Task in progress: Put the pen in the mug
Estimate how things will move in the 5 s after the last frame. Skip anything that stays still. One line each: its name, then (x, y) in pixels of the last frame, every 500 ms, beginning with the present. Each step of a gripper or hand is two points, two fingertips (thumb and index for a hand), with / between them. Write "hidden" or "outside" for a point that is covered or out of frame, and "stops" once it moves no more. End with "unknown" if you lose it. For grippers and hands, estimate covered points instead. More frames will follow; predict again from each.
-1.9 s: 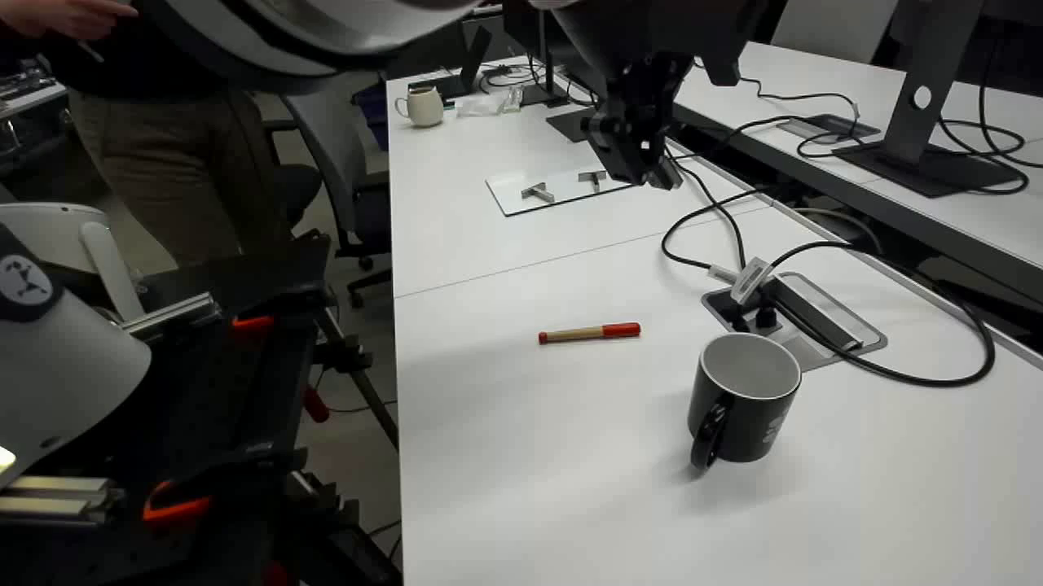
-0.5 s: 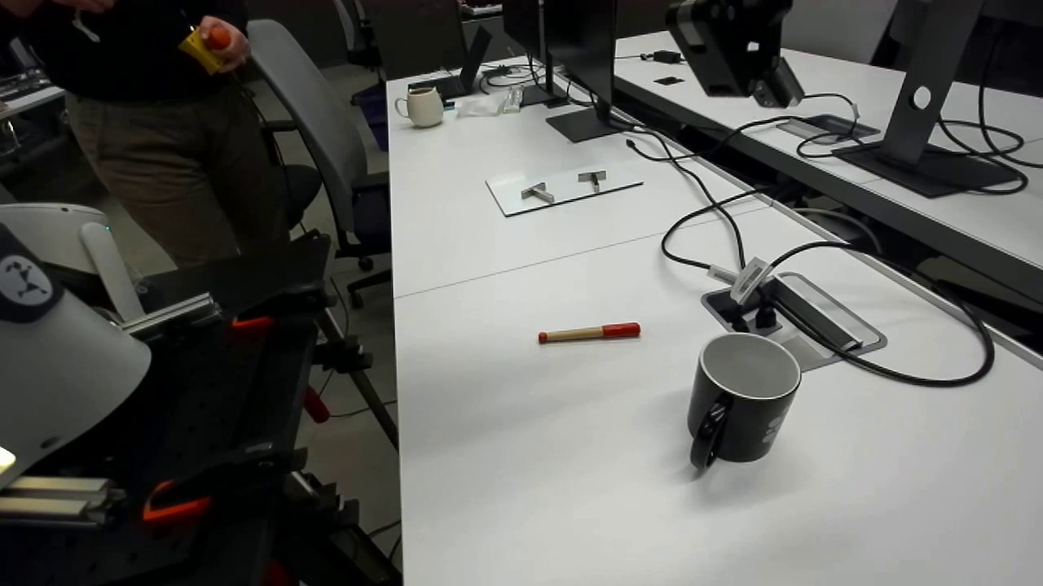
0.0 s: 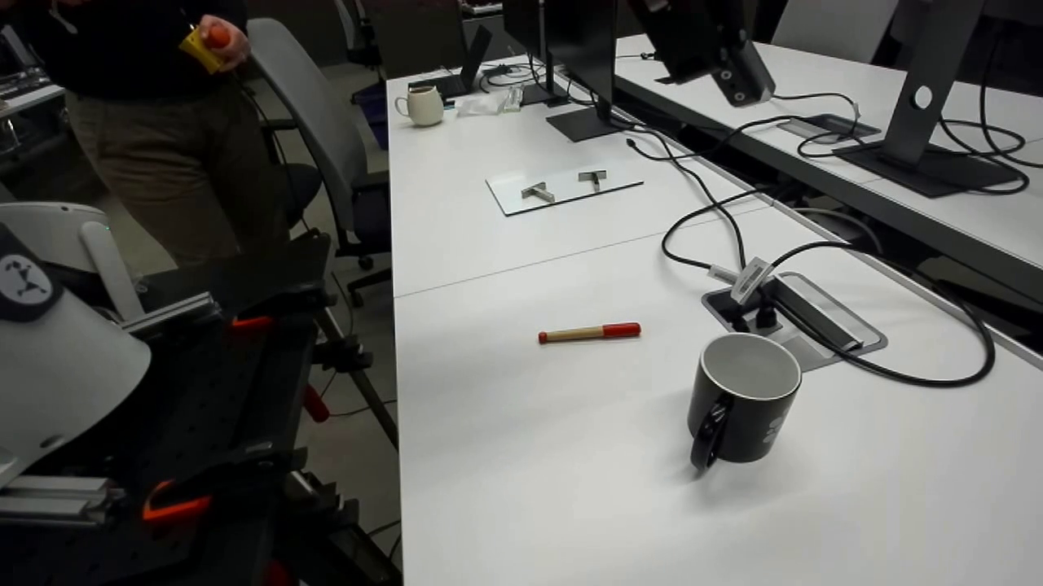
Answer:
human hand on the left: (68, 0)/(91, 2) (92, 0)/(123, 3) (92, 0)/(123, 2) (82, 0)/(109, 3) (110, 6)/(147, 28) (106, 5)/(144, 31) (123, 13)/(160, 30) (126, 41)/(164, 64) (51, 2)/(75, 8) (69, 8)/(99, 20) (82, 15)/(117, 32)
gripper: outside/(759, 99) (773, 3)/(741, 104) (663, 68)/(661, 135) (640, 89)/(647, 145) (607, 64)/(626, 111) (528, 181)/(552, 218) (527, 186)/(551, 223) (537, 208)/(563, 241) (537, 224)/(562, 258) (542, 241)/(562, 279) (584, 260)/(602, 299)

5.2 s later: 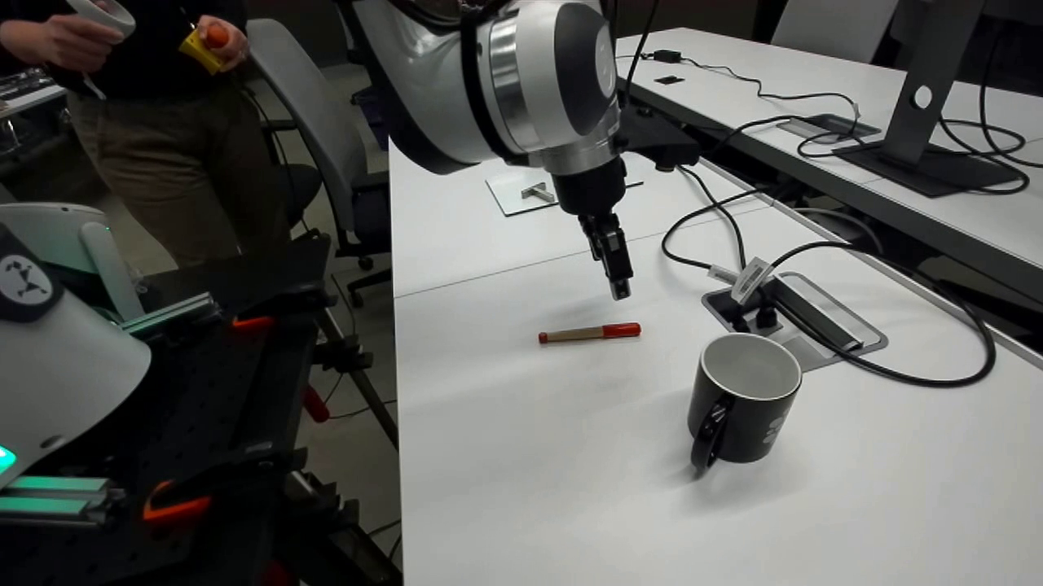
wooden pen with red cap: (590, 334) (590, 334) (590, 334) (590, 334) (590, 334) (590, 334) (595, 324) (604, 312) (627, 294) (665, 277) (678, 269)
human hand on the left: (85, 18)/(122, 36) (79, 22)/(96, 56) (65, 23)/(80, 58) (50, 23)/(65, 59) (53, 25)/(66, 61) (57, 28)/(68, 63) (55, 20)/(67, 55) (29, 1)/(48, 14) (14, 0)/(30, 4) (14, 0)/(28, 7) (60, 0)/(91, 3)
gripper: (602, 260)/(621, 297) (625, 277)/(647, 313) (610, 294)/(625, 335) (609, 297)/(619, 341) (603, 305)/(613, 350) (606, 317)/(611, 346) (614, 322)/(616, 331) (623, 309)/(625, 318) (646, 289)/(649, 299) (691, 266)/(695, 275) (694, 263)/(698, 271)

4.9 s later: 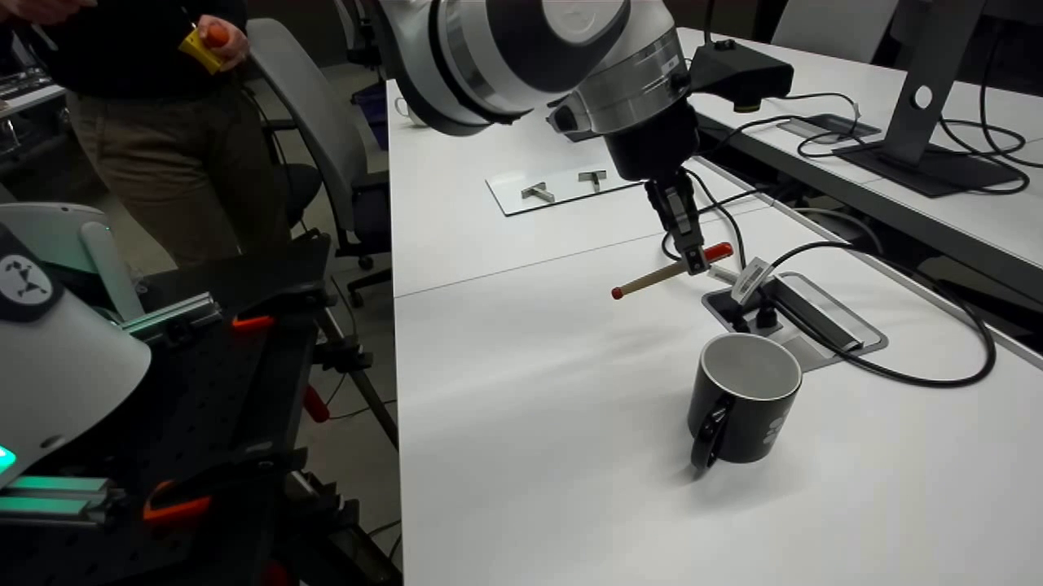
wooden pen with red cap: (673, 270) (710, 265) (746, 260) (759, 272) (768, 287) (775, 306) (774, 340) (772, 373) (749, 376) (730, 376) (730, 376)
human hand on the left: (62, 0)/(93, 3) (50, 0)/(77, 4) (38, 0)/(61, 5) (30, 0)/(51, 4) (22, 0)/(43, 4) (18, 0)/(38, 4) (27, 0)/(50, 5) (35, 0)/(61, 7) stops
gripper: (694, 262)/(698, 271) (705, 264)/(709, 272) (765, 252)/(766, 262) (817, 246)/(816, 257) (805, 289)/(798, 300) (804, 290)/(793, 301) (818, 299)/(804, 310) (832, 292)/(817, 304) (854, 272)/(803, 311) (832, 244)/(782, 297) (762, 204)/(748, 254)

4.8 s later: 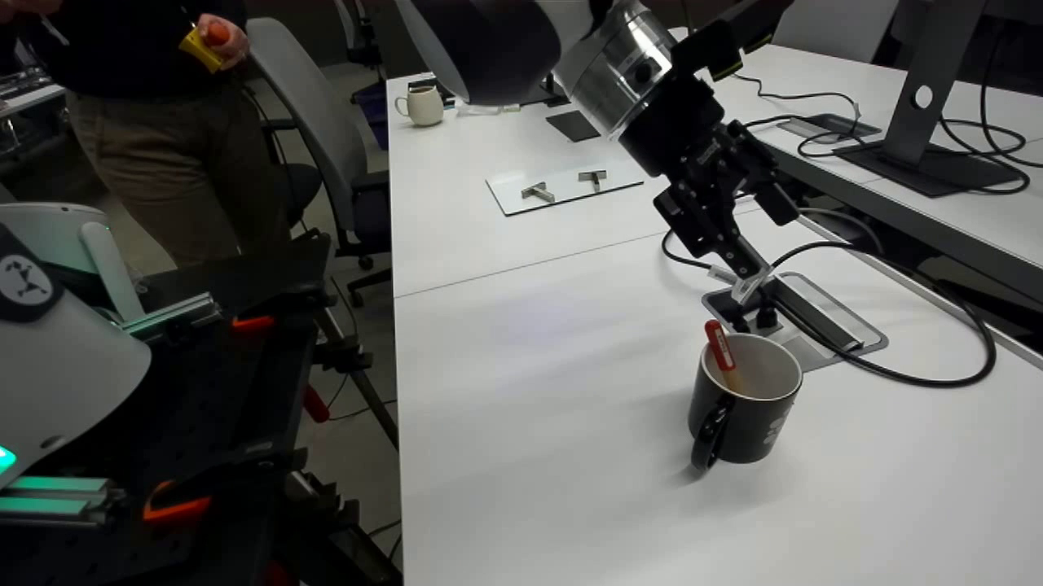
human hand on the left: (37, 0)/(64, 3) (45, 0)/(71, 3) (48, 0)/(74, 4) (50, 0)/(77, 4) (52, 0)/(80, 5) (37, 0)/(62, 4) (31, 0)/(54, 3) (65, 0)/(94, 2) (22, 0)/(42, 2) (37, 0)/(62, 7) outside
human hand on the right: (204, 20)/(210, 50) (204, 21)/(210, 50) (204, 21)/(210, 50) (204, 20)/(210, 50) (204, 20)/(210, 50) (204, 20)/(210, 50) (204, 20)/(210, 50) (204, 21)/(210, 50) (204, 21)/(210, 50) (200, 21)/(206, 50) (140, 17)/(143, 46)
gripper: (787, 223)/(759, 276) (737, 170)/(742, 212) (721, 119)/(751, 154) (689, 134)/(740, 165) (663, 182)/(720, 211) (629, 186)/(689, 207) (592, 163)/(648, 179) (607, 144)/(649, 168) (627, 144)/(663, 170) (651, 147)/(671, 182) (664, 155)/(673, 195)

